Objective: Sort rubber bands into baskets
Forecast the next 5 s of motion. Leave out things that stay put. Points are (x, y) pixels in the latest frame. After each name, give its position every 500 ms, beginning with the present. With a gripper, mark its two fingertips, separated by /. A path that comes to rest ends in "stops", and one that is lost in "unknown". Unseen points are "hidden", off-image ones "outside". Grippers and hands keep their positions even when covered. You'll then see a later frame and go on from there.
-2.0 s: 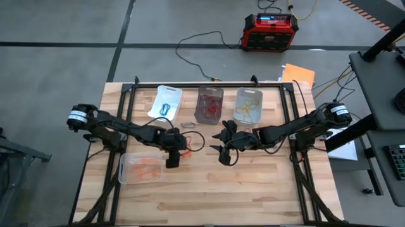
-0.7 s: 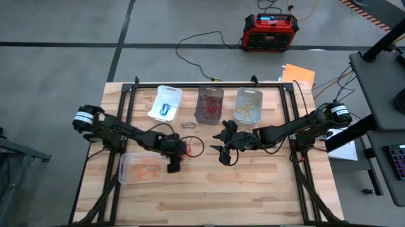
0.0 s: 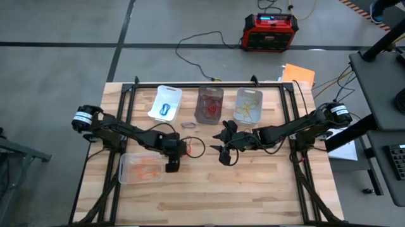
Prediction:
red rubber band: (188, 146) (188, 147) (188, 147) (189, 147) (190, 146) (192, 147) (197, 146) (203, 144) (205, 141) (204, 141) (203, 132)
orange rubber band: (186, 152) (187, 152) (187, 152) (188, 151) (189, 151) (193, 151) (197, 153) stops
robot's left gripper: (181, 157)/(181, 157) (185, 155)/(185, 156) (181, 154)/(181, 158) (181, 157)/(181, 161) (181, 158)/(181, 158) (192, 152)/(192, 152) (197, 145)/(197, 145) (204, 143)/(204, 143) (206, 142)/(206, 142) (205, 136)/(205, 142) (195, 130)/(194, 141)
robot's right gripper: (210, 146)/(212, 138) (210, 146)/(212, 138) (210, 146)/(212, 138) (210, 146)/(212, 138) (210, 146)/(212, 138) (210, 146)/(212, 138) (208, 146)/(210, 138) (204, 148)/(206, 137) (201, 142)/(202, 136) (201, 140)/(201, 140) (201, 134)/(201, 134)

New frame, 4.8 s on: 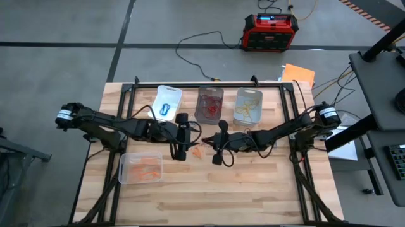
red rubber band: (203, 141) (202, 119) (206, 107) (208, 103) stops
robot's left gripper: (200, 132)/(199, 142) (187, 130)/(187, 140) (183, 132)/(184, 141) (183, 132)/(184, 142) (183, 133)/(183, 142) (186, 129)/(186, 137) (186, 128)/(185, 136) (186, 126)/(186, 133) (187, 125)/(187, 132) (188, 123)/(188, 129) (188, 124)/(188, 124)
robot's right gripper: (202, 140)/(202, 140) (200, 119)/(200, 119) (206, 100)/(206, 100) (207, 98)/(208, 97) (207, 101)/(210, 97) (210, 120)/(212, 115) (219, 147)/(220, 142) (223, 148)/(224, 143) stops

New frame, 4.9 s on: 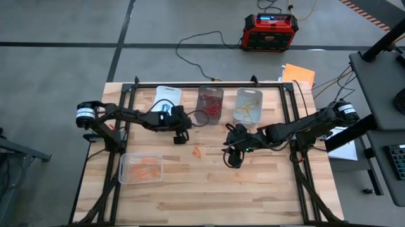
grayish blue rubber band: hidden hidden hidden hidden hidden hidden hidden hidden hidden (191, 139) (178, 122)
robot's left gripper: (188, 125)/(188, 125) (188, 126)/(188, 126) (188, 128)/(188, 128) (189, 126)/(189, 126) (189, 127)/(189, 127) (189, 139)/(189, 139) (188, 143)/(188, 143) (187, 135)/(187, 140) (188, 137)/(188, 138) (189, 139)/(189, 139) (181, 125)/(181, 125)

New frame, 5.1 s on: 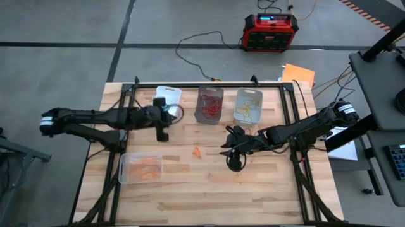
grayish blue rubber band: (175, 118) hidden (173, 108) stops
robot's left gripper: (177, 118)/(177, 118) (167, 103)/(167, 103) (166, 101)/(167, 105) (174, 108)/(176, 113) (181, 129)/(181, 135) (179, 133)/(179, 139) stops
robot's right gripper: (220, 153)/(221, 148) (220, 153)/(221, 148) (220, 153)/(220, 148) (221, 152)/(223, 147) (233, 150)/(236, 147) (263, 149)/(267, 147) (275, 146)/(280, 145) (273, 148)/(278, 147) (272, 146)/(277, 145) (270, 148)/(274, 147) (271, 148)/(271, 148)

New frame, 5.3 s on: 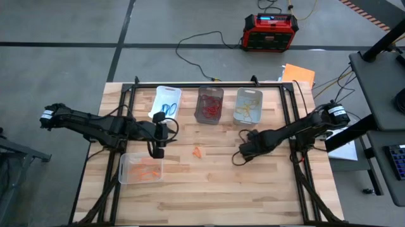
blue rubber band: hidden hidden hidden hidden hidden hidden hidden (205, 145) (197, 141) (196, 141) (192, 138)
robot's left gripper: (177, 134)/(177, 139) (183, 140)/(183, 145) (186, 141)/(185, 146) (186, 141)/(185, 146) (187, 141)/(186, 146) (188, 140)/(187, 146) (192, 143)/(191, 149) (195, 145)/(194, 152) (197, 139)/(197, 148) (196, 139)/(197, 145) (196, 143)/(196, 143)
robot's right gripper: (259, 150)/(259, 150) (225, 155)/(225, 155) (250, 149)/(251, 149) (245, 153)/(247, 148) (246, 155)/(247, 150) (244, 150)/(244, 150) (221, 147)/(221, 147) (204, 147)/(204, 147) (196, 142)/(196, 142) stops

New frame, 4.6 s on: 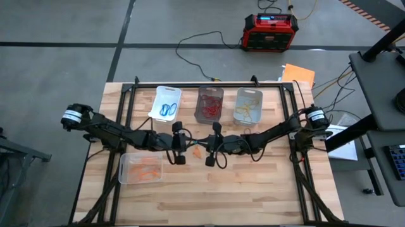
blue rubber band: (196, 141) (191, 137) (179, 120) hidden hidden hidden hidden (171, 110) stops
robot's left gripper: (196, 140)/(197, 143) (196, 142)/(196, 142) (180, 124)/(180, 124) (163, 109)/(163, 109) (166, 105)/(166, 105) (163, 102)/(164, 102) (163, 100)/(166, 104) (172, 113)/(174, 118) (177, 134)/(178, 140) (180, 138)/(180, 144) (182, 144)/(182, 150)
robot's right gripper: (195, 141)/(195, 141) (196, 142)/(197, 139) (199, 141)/(201, 134) (200, 141)/(202, 135) (201, 141)/(203, 136) (202, 142)/(204, 136) (203, 142)/(205, 136) (203, 142)/(206, 136) (199, 150)/(201, 144) (197, 156)/(199, 148) (198, 155)/(199, 151)

